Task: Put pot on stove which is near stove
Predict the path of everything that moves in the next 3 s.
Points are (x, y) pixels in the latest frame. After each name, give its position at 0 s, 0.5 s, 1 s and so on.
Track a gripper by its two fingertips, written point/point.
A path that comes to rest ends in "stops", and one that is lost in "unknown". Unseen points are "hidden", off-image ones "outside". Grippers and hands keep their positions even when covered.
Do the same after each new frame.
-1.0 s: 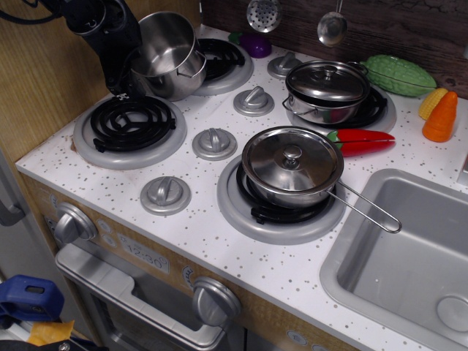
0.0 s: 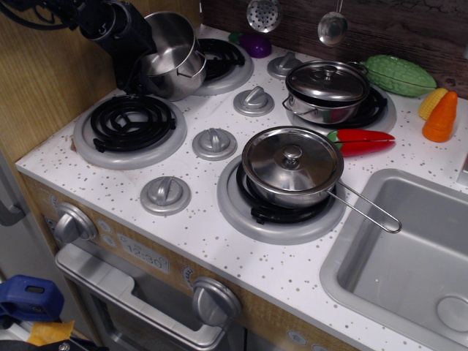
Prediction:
tall open steel pot: (167, 56) (167, 56) (169, 56) (171, 56) (160, 60) (145, 64) (137, 67)
black robot gripper: (131, 96)/(143, 87) (135, 101)/(147, 85) (138, 102)/(161, 84) (143, 102)/(165, 82) (140, 104)/(159, 84) (136, 106)/(151, 87) (133, 108)/(146, 88)

